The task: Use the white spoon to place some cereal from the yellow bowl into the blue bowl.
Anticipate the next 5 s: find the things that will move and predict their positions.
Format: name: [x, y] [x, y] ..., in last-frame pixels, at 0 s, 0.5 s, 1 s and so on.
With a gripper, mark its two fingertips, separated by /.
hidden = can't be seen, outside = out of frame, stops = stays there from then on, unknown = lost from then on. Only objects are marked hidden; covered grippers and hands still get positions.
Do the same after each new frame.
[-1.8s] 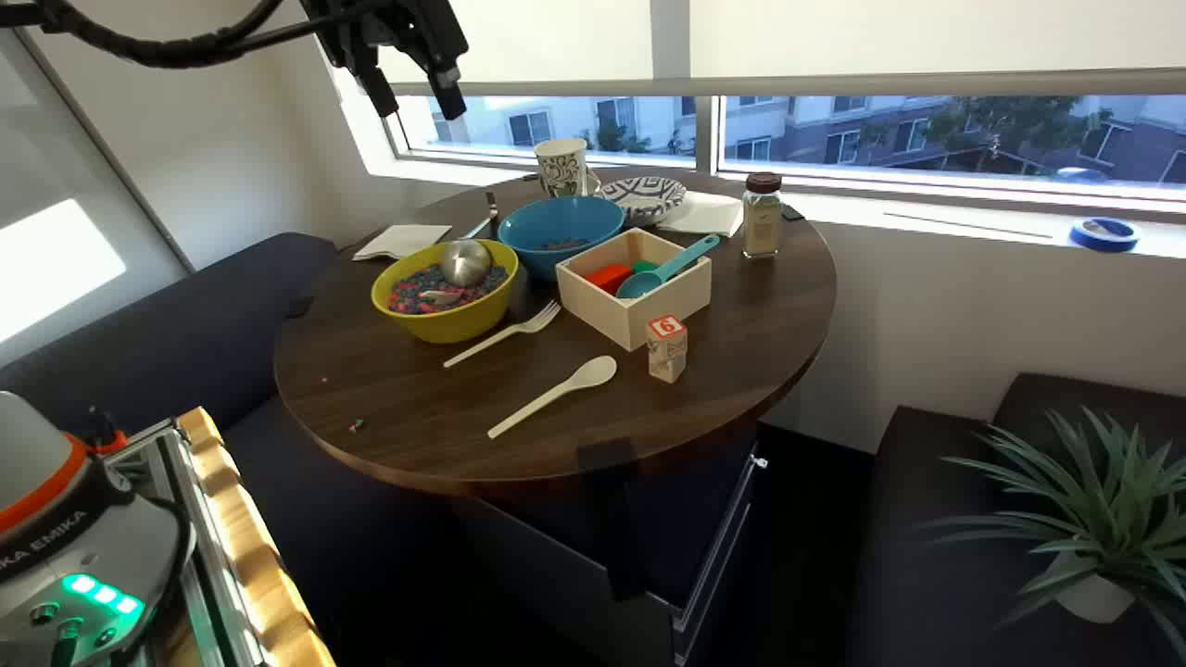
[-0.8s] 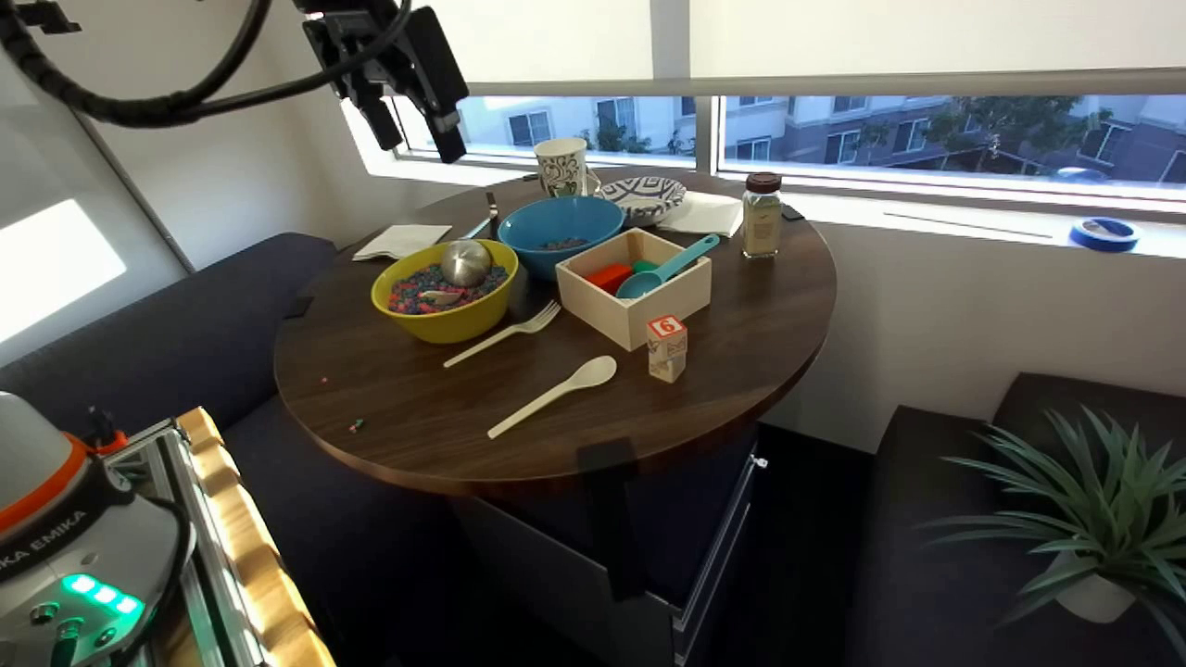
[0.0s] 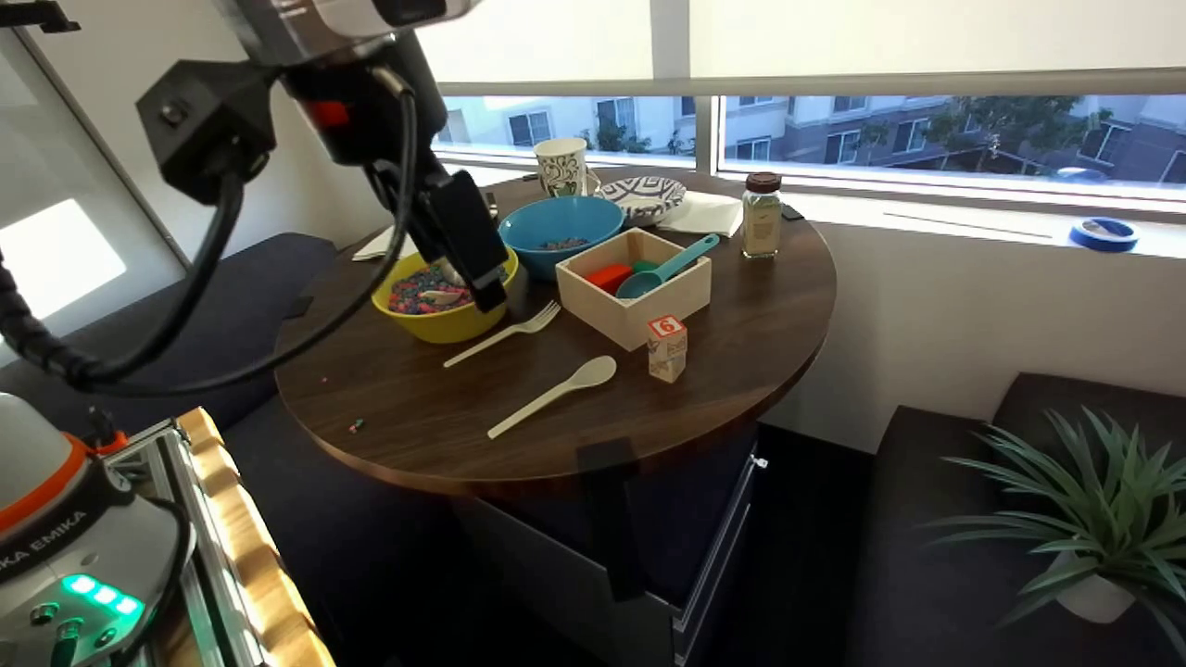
white spoon: [560, 393] [560, 393] [560, 393] [557, 391] [518, 359] [479, 328] [436, 292] [378, 233] [401, 246] [421, 258] [429, 262]
gripper: [491, 306]/[439, 263] [530, 375]/[483, 322] [545, 425]/[503, 369] [563, 419]/[530, 380] [568, 404]/[559, 394] [548, 376]/[541, 369] [446, 296]/[439, 294] [398, 237]/[388, 240] [433, 261]/[420, 262] [443, 268]/[429, 267] [445, 269]/[431, 269]

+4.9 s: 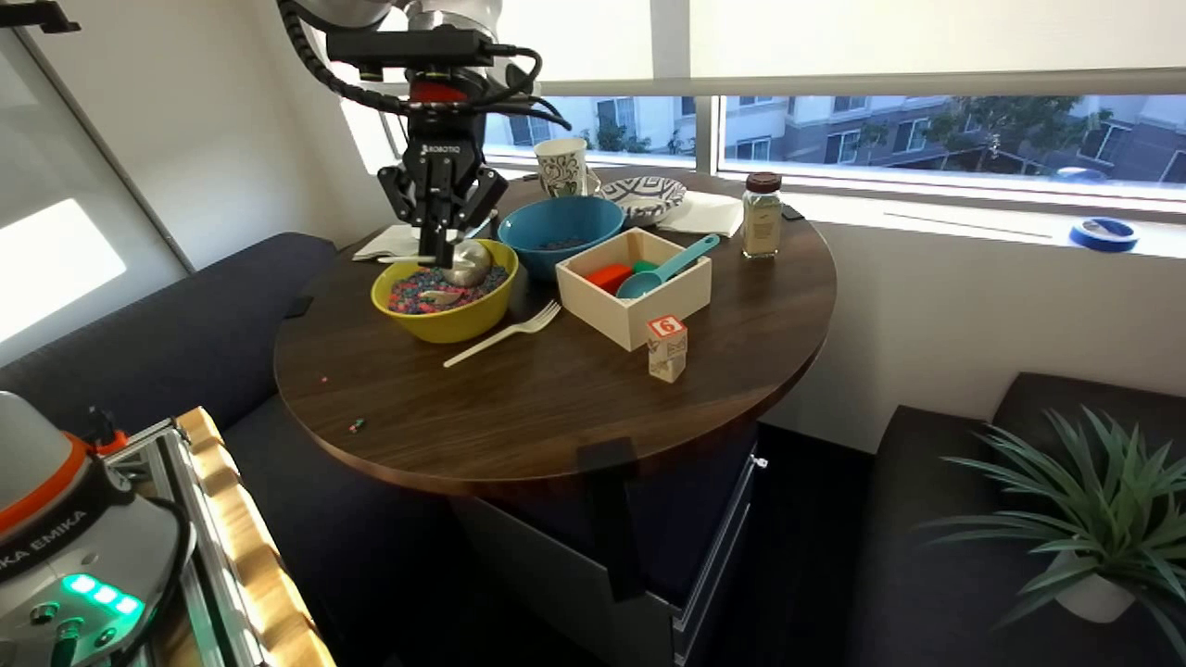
white spoon: [424, 259] [456, 282] [464, 283] [472, 282] [479, 281] [486, 272] [497, 271] [509, 266] [516, 261] [521, 255] [527, 250]
gripper: [444, 268]/[430, 267] [465, 290]/[452, 289] [483, 296]/[470, 295] [483, 293]/[471, 290] [489, 292]/[477, 290] [497, 280]/[484, 279] [510, 273]/[497, 273] [520, 271]/[508, 271] [527, 264]/[516, 265] [531, 261]/[520, 263] [536, 252]/[526, 255]

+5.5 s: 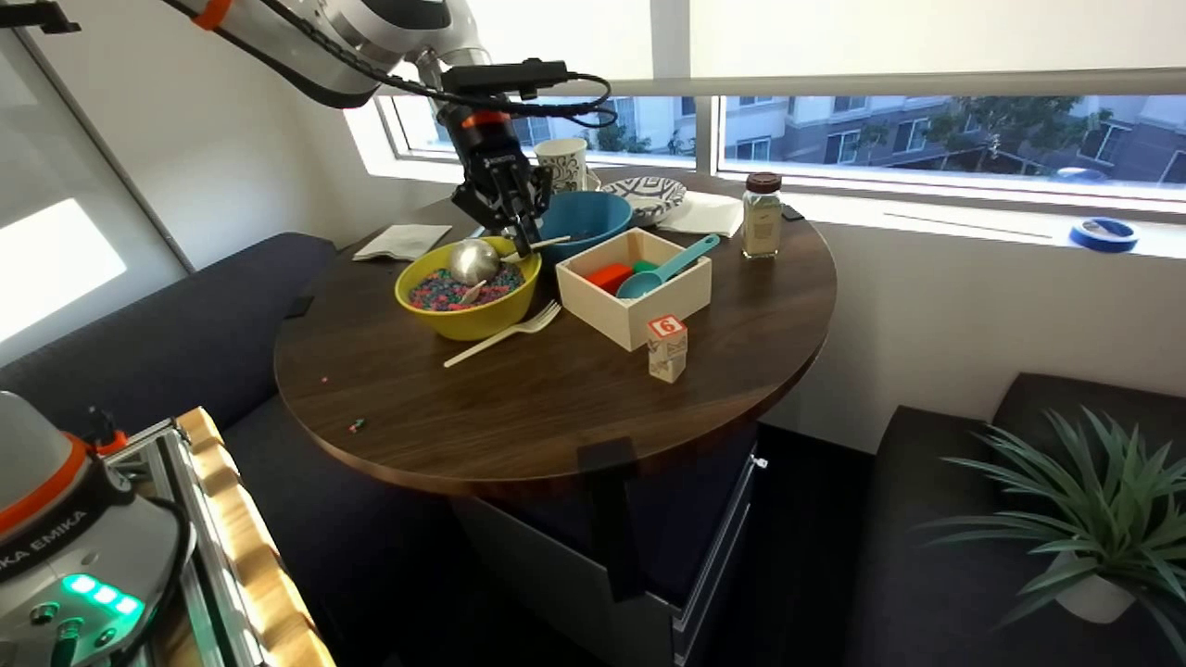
white spoon: [530, 248] [525, 245] [520, 237] [519, 220] [532, 205] [561, 211] [568, 214] [571, 190] [594, 175] [605, 189] [598, 186]
gripper: [540, 251]/[530, 254] [538, 249]/[529, 253] [526, 241]/[517, 245] [521, 225]/[511, 229] [539, 205]/[528, 209] [571, 213]/[560, 218] [582, 223]/[571, 228] [570, 192]/[559, 196] [606, 171]/[596, 176] [614, 194]/[606, 198] [606, 185]/[600, 189]

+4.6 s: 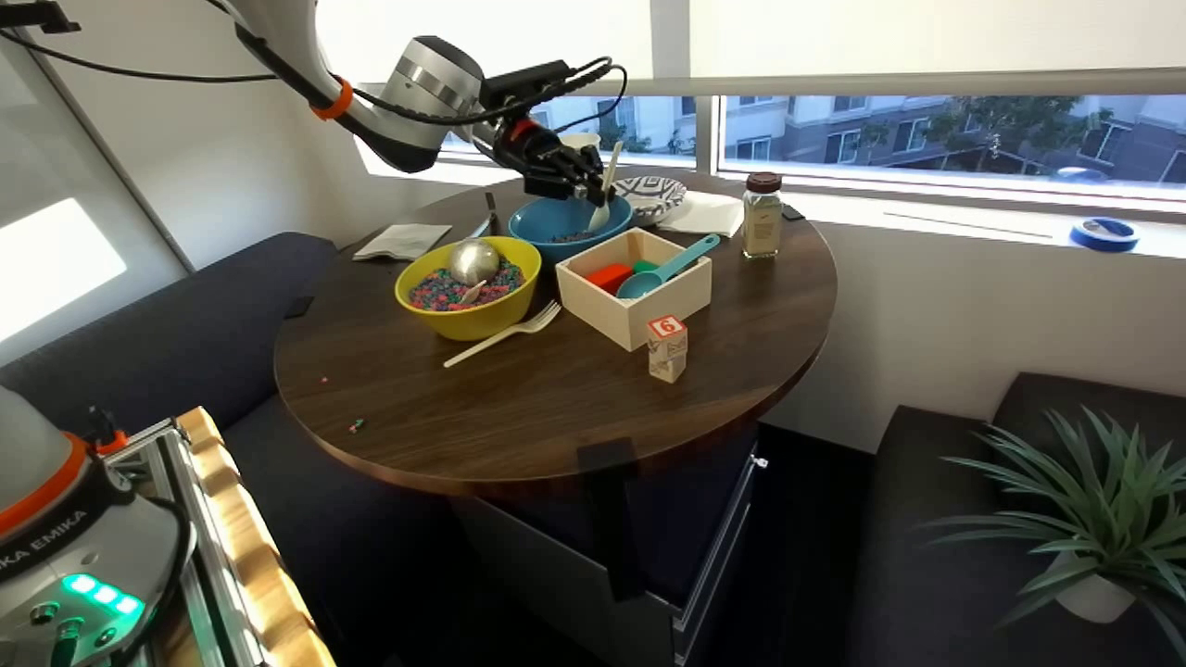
white spoon: [606, 193] [596, 184] [562, 159] [508, 112] [491, 67] [487, 51] [529, 127] [532, 165] [539, 282] [531, 358] [548, 383]
gripper: [613, 194]/[605, 198] [603, 184]/[597, 187] [576, 160]/[568, 164] [516, 113]/[506, 118] [472, 49]/[460, 58] [500, 38]/[488, 53] [543, 129]/[529, 141] [543, 151]/[529, 161] [550, 273]/[535, 277] [542, 347]/[527, 349] [557, 376]/[542, 378]

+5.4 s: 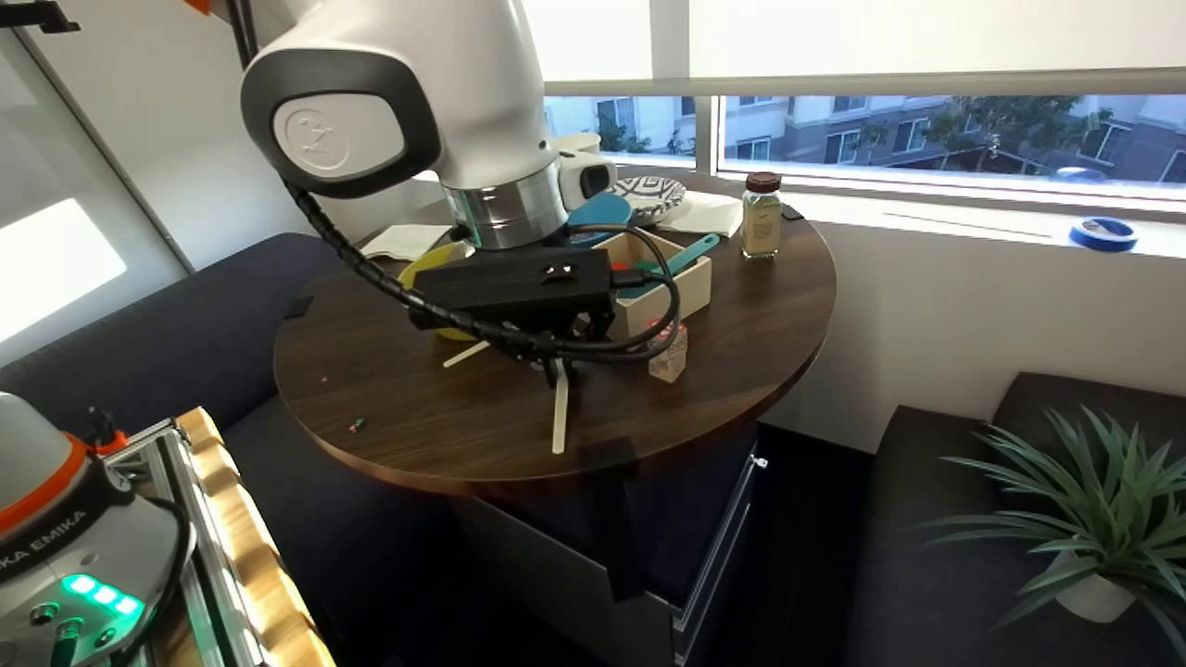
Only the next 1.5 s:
gripper: [570, 383]/[556, 385] [600, 356]/[547, 363] [616, 205]/[541, 227] [573, 3]/[511, 47]

